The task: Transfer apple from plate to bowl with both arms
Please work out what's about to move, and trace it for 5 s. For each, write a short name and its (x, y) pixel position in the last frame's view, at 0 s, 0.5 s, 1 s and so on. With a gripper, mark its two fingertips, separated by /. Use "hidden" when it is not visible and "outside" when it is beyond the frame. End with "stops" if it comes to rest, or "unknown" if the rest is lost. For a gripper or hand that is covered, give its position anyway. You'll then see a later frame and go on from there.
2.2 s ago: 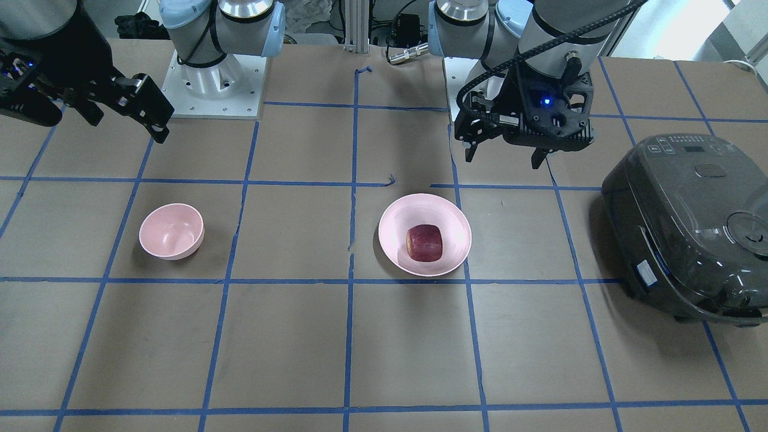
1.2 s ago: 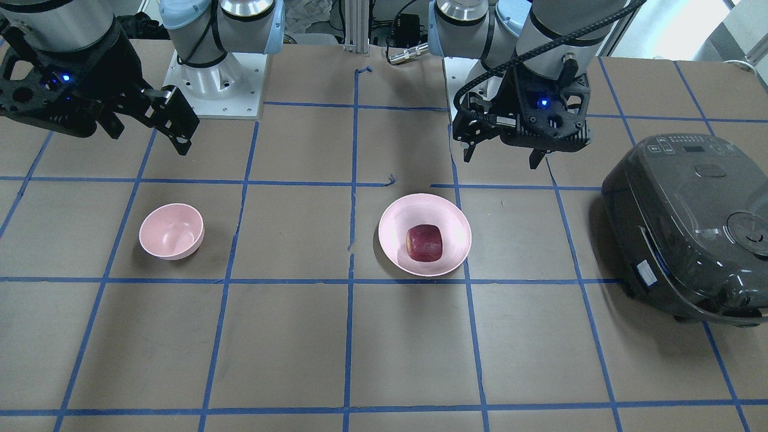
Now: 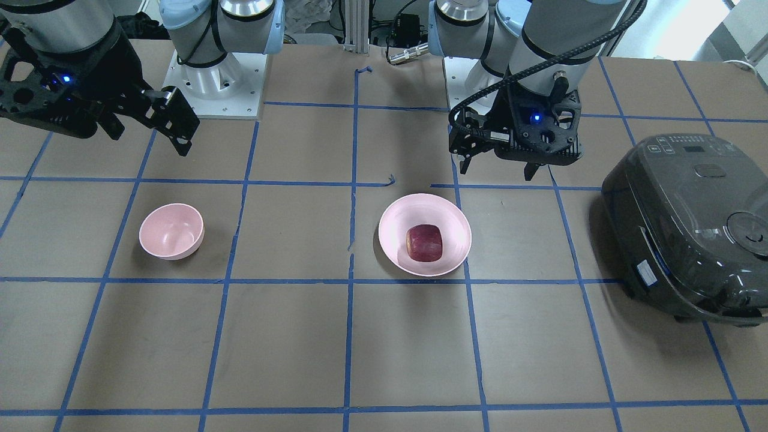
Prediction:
robot's left gripper: (524, 173)/(465, 168) (523, 173)/(465, 168) (522, 173)/(464, 168) (523, 172)/(465, 167) (524, 172)/(465, 167) (524, 172)/(465, 168) (522, 173)/(463, 168) (512, 195)/(457, 192) (485, 224)/(438, 223) (457, 234)/(414, 231) (451, 238)/(409, 235)

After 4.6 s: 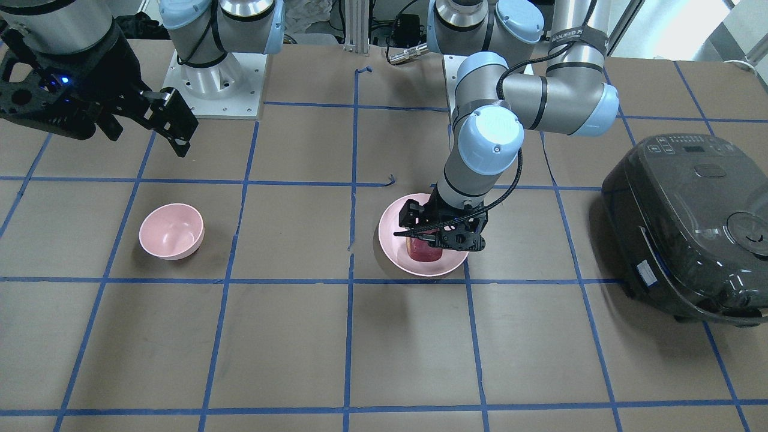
dark red apple: (424, 242) (424, 242) (424, 242) (426, 242) (430, 242) (417, 237) (404, 231) stops
robot's left gripper: (456, 234)/(413, 232) (449, 239)/(408, 236) (441, 243)/(406, 241) (444, 244)/(413, 242) (448, 240)/(414, 239) (433, 231)/(395, 231) (419, 226)/(382, 225) stops
robot's right gripper: (182, 150)/(120, 136) (183, 150)/(121, 136) (182, 150)/(121, 136) (182, 150)/(121, 136) (182, 150)/(121, 136) (183, 150)/(121, 136) (173, 156)/(110, 142) (104, 187)/(47, 177) (103, 216)/(54, 209) (150, 229)/(112, 225) (165, 234)/(143, 233)

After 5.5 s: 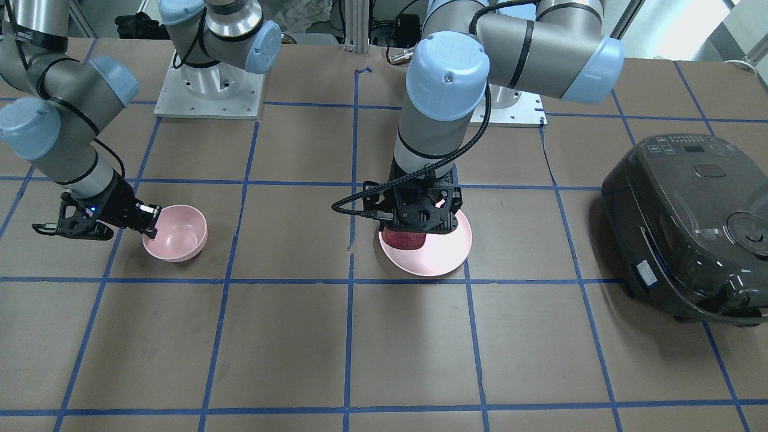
dark red apple: (403, 230) (407, 230) (411, 229) (413, 229) (403, 228) (392, 228) (381, 227) (360, 233) (337, 239) (320, 240) (306, 239)
small pink bowl: (175, 233) (222, 231) (270, 230) (297, 228) (298, 230) stops
robot's left gripper: (424, 228)/(386, 227) (428, 228)/(390, 227) (431, 227)/(392, 226) (432, 227)/(394, 226) (430, 226)/(392, 225) (430, 227)/(392, 226) (398, 224)/(362, 223) (375, 228)/(340, 229) (355, 236)/(321, 238) (332, 241)/(299, 244) (321, 237)/(289, 241)
robot's right gripper: (154, 235)/(152, 235) (166, 240)/(164, 240) (245, 237)/(244, 237) (276, 231)/(274, 231) (283, 235)/(256, 236) (280, 231)/(236, 232) (271, 227)/(225, 227) (269, 227)/(222, 227) (248, 229)/(200, 227) (189, 215)/(136, 208) (169, 170)/(109, 162)

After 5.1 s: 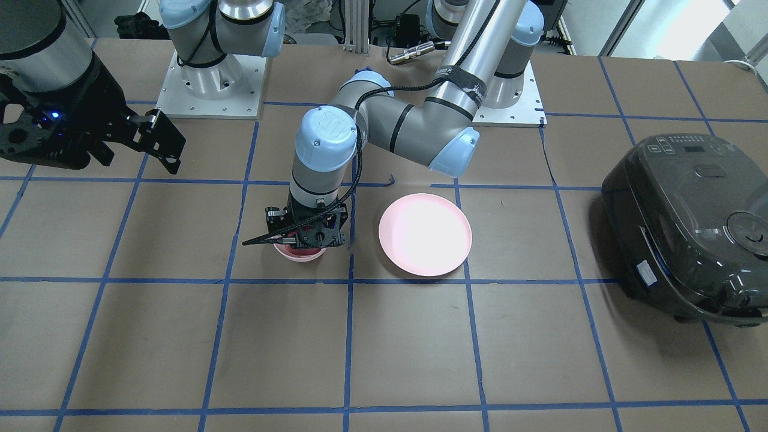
robot's left gripper: (320, 237)/(287, 240) (319, 236)/(285, 239) (321, 237)/(278, 241) (320, 237)/(276, 239) (338, 243)/(289, 238) (368, 245)/(316, 239) (404, 231)/(351, 224) (496, 200)/(439, 197) (555, 176)/(495, 177) (564, 174)/(504, 175) (565, 175)/(504, 176)
robot's right gripper: (174, 168)/(113, 161) (179, 167)/(118, 160) (180, 168)/(119, 162) (179, 169)/(119, 162) (179, 169)/(118, 162) (179, 169)/(118, 163) (178, 169)/(117, 162) (169, 176)/(105, 170) (197, 191)/(131, 184) stops

